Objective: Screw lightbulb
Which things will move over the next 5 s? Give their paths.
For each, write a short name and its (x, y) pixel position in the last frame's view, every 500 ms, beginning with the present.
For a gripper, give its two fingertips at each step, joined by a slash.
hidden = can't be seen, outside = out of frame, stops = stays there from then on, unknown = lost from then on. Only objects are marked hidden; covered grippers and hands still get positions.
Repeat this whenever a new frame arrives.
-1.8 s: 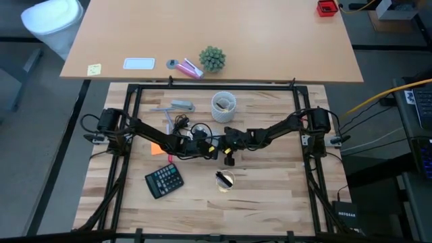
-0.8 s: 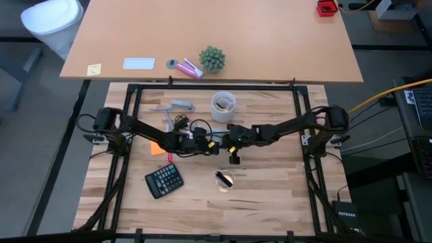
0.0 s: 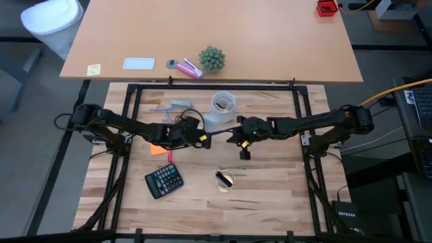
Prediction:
white light bulb: (210, 124) (187, 110) (178, 114) (177, 119) (184, 115) (200, 120) (206, 121) (212, 122) (214, 123) (213, 125) (222, 129)
chrome lamp base with socket: hidden (196, 134) (196, 134) (196, 134) (196, 134) (207, 138) (208, 139) (209, 139) (210, 139) (210, 141) (217, 144)
bundled black power cord: (181, 124) hidden (181, 124) (181, 124) hidden (190, 127) (191, 127) (192, 127) (193, 128) (193, 128) (201, 130)
robot's left gripper: (207, 131)/(212, 133) (187, 115)/(193, 116) (178, 122)/(184, 124) (180, 126)/(185, 127) (186, 123)/(191, 124) (199, 128)/(203, 131) (209, 133)/(212, 138) (211, 126)/(215, 131) (212, 125)/(215, 130) (210, 128)/(213, 134) (219, 134)/(221, 139)
robot's right gripper: (227, 141)/(227, 141) (231, 134)/(231, 134) (224, 128)/(224, 128) (224, 116)/(224, 116) (224, 116)/(224, 116) (225, 117)/(225, 117) (225, 117)/(225, 117) (225, 117)/(225, 117) (227, 119)/(227, 119) stops

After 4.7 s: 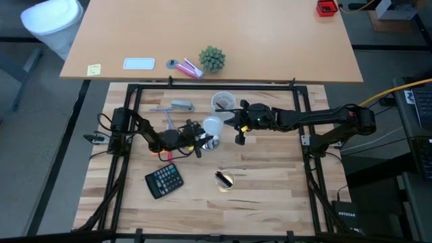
white light bulb: (213, 126) (226, 130) (226, 131) (224, 132) (221, 132) stops
chrome lamp base with socket: (211, 141) (220, 144) stops
bundled black power cord: (193, 128) (204, 130) stops
robot's left gripper: (211, 131)/(213, 137) (224, 135)/(226, 140) (223, 135)/(225, 141) (223, 135)/(224, 141) (223, 136)/(224, 142) (222, 135)/(224, 141) (222, 134)/(224, 140) (223, 135)/(224, 141) (223, 135)/(224, 142) (223, 133)/(226, 140) (220, 133)/(223, 141)
robot's right gripper: (225, 121)/(225, 121) (225, 121)/(225, 121) (228, 122)/(228, 122) (222, 131)/(222, 131) (218, 134)/(218, 134) stops

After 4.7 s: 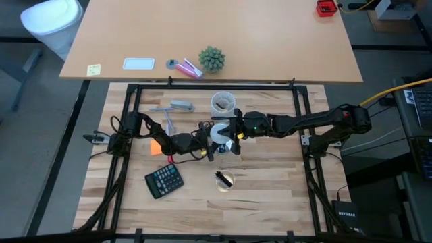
robot's left gripper: (223, 132)/(226, 141) (217, 133)/(220, 142) (217, 141)/(219, 150) (217, 145)/(218, 154) (217, 145)/(218, 151) (217, 141)/(218, 144) (216, 136)/(217, 140) (216, 136)/(217, 139) (214, 131)/(215, 135) (211, 133)/(213, 136) (214, 140)/(215, 143)

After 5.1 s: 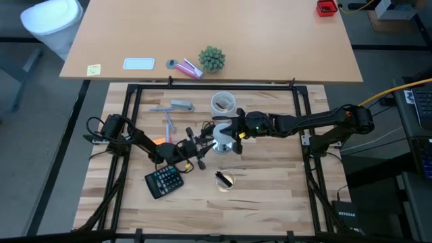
robot's left gripper: (215, 139)/(216, 143) (218, 143)/(219, 146) (218, 139)/(219, 143) (215, 134)/(217, 137) (210, 128)/(212, 131) (217, 141)/(218, 145) (220, 139)/(221, 142) (211, 129)/(213, 131) (214, 139)/(216, 143) (222, 146)/(222, 149) (219, 139)/(220, 142)

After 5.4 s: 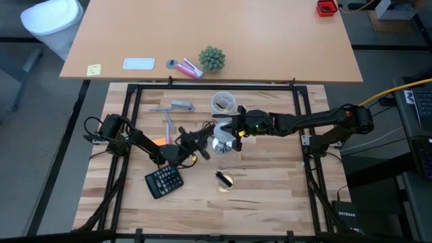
robot's left gripper: (209, 130)/(211, 132) (215, 142)/(217, 145) (224, 142)/(225, 145) (216, 135)/(218, 138) (213, 136)/(215, 139) (224, 145)/(225, 148) (221, 139)/(222, 142) (215, 134)/(217, 137) (220, 144)/(222, 147) (221, 144)/(222, 144) (216, 137)/(216, 137)

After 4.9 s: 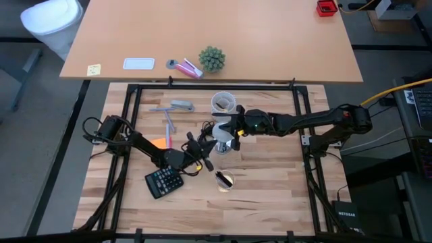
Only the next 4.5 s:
robot's left gripper: (217, 139)/(217, 139) (211, 133)/(211, 133) (216, 143)/(216, 143) (222, 146)/(223, 146) (218, 138)/(218, 138) (210, 129)/(210, 129) (215, 142)/(215, 142) (219, 146)/(220, 146) (208, 133)/(208, 133) (208, 138)/(208, 138)

